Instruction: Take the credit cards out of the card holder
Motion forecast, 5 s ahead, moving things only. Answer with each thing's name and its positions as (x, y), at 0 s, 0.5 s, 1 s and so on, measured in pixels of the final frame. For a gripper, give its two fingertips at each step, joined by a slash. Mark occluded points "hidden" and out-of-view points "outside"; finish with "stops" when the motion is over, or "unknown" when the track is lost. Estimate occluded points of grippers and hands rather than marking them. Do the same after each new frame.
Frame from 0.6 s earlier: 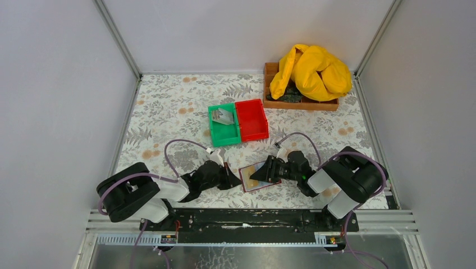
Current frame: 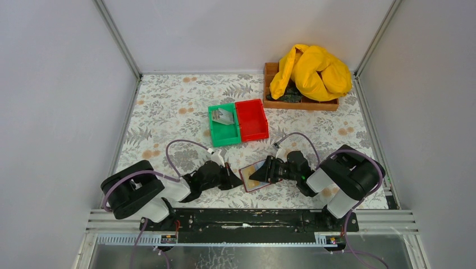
gold credit card: (253, 175) (257, 174) (260, 173) (263, 172) (264, 171) (259, 180) (258, 182) (258, 183) (257, 182) (251, 165) (234, 126)
robot's left gripper: (243, 183)/(243, 183) (242, 182)/(242, 182) (240, 182)/(240, 182) (240, 182)/(240, 182) (241, 176)/(247, 178) (246, 177)/(250, 181) (248, 178)/(250, 181) (250, 177)/(252, 179) (252, 179)/(252, 179) (246, 163)/(246, 163) (226, 117)/(226, 117)
robot's right gripper: (250, 178)/(253, 178) (254, 176)/(256, 176) (259, 176)/(261, 176) (266, 173)/(266, 173) (268, 170)/(268, 170) (263, 182)/(263, 182) (262, 184)/(262, 184) (262, 185)/(262, 185) (262, 186)/(262, 186) (267, 175)/(271, 170) (272, 174)/(280, 170)

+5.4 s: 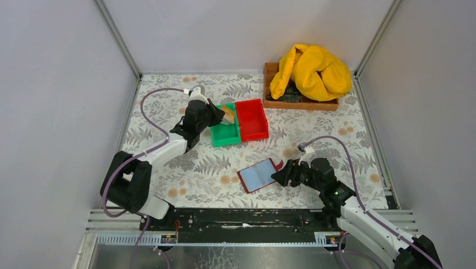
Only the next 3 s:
robot's left gripper: (223, 110)/(223, 110) (220, 112)/(220, 112) (221, 109)/(221, 109) (223, 108)/(223, 108) (222, 108)/(226, 105) (214, 106)/(220, 103) (211, 127)/(227, 122)

